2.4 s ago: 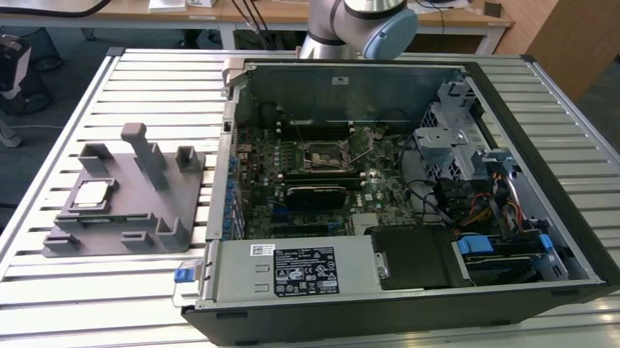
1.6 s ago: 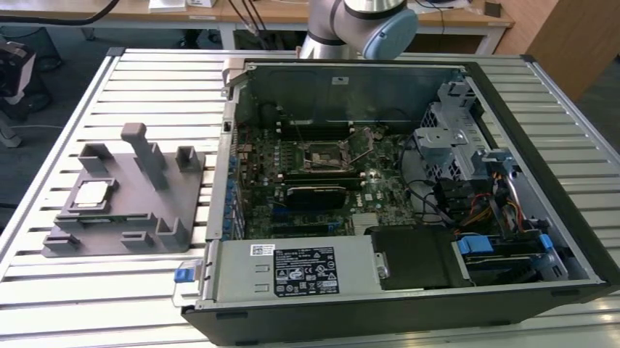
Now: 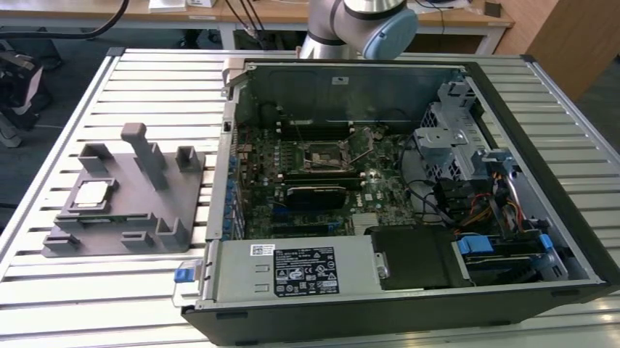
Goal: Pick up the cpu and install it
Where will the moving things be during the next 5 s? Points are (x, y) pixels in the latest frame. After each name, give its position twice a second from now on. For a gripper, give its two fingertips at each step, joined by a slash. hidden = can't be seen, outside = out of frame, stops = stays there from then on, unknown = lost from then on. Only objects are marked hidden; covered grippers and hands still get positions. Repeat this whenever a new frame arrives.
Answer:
gripper: (44, 140)/(43, 140) (48, 142)/(48, 142) (53, 144)/(48, 144) (64, 148)/(43, 148) (73, 151)/(38, 152) (78, 155)/(39, 155) (81, 159)/(43, 160) (84, 163)/(46, 164) (89, 166)/(45, 167) (93, 170)/(47, 170) (95, 172)/(50, 175)

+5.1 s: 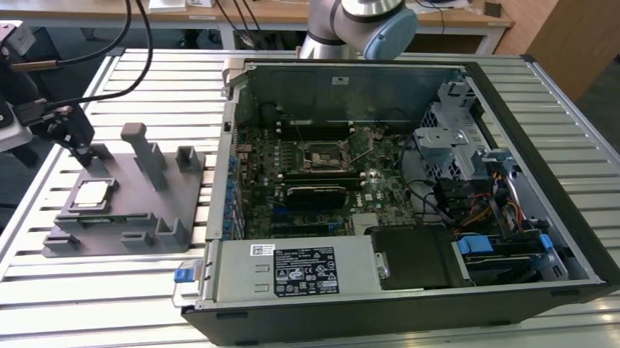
gripper: (96, 173)/(51, 175) (99, 176)/(54, 179) (101, 179)/(57, 182) (103, 181)/(59, 184) (105, 182)/(61, 185) (107, 184)/(64, 187) (109, 187)/(67, 190) (112, 189)/(70, 192) (113, 191)/(72, 195) (115, 194)/(74, 197) (117, 196)/(76, 199)

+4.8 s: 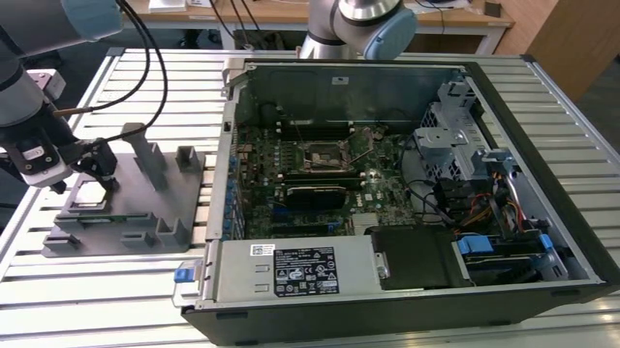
gripper: (116, 195)/(75, 199) (117, 196)/(76, 200) (118, 198)/(78, 202) (118, 199)/(81, 203) (117, 199)/(82, 203) stops

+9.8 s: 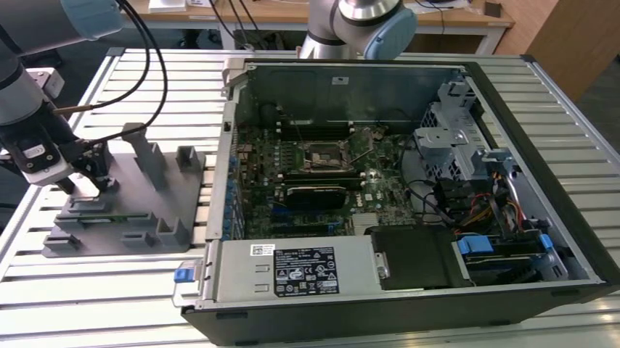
silver square CPU: (86, 188) (86, 187) (85, 186) (84, 185) (84, 185) (84, 185) (83, 185) (83, 184) (82, 184) (80, 181) (77, 177)
gripper: (110, 196)/(83, 198) (110, 195)/(83, 198) (109, 195)/(82, 197) (109, 194)/(82, 197) (109, 194)/(81, 196) (108, 193)/(81, 196) (108, 193)/(81, 196) (108, 193)/(81, 196) (108, 193)/(80, 195) (105, 189)/(77, 192) (102, 185)/(74, 188)

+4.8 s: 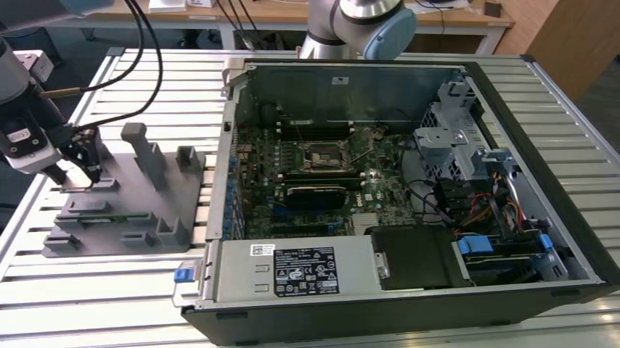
silver square CPU: (77, 178) (76, 175) (74, 173) (72, 172) (71, 170) (70, 169) (70, 168) stops
gripper: (103, 187)/(75, 190) (101, 184)/(73, 187) (100, 182)/(71, 185) (99, 180)/(70, 183) (98, 179)/(69, 182) (97, 178)/(68, 181) stops

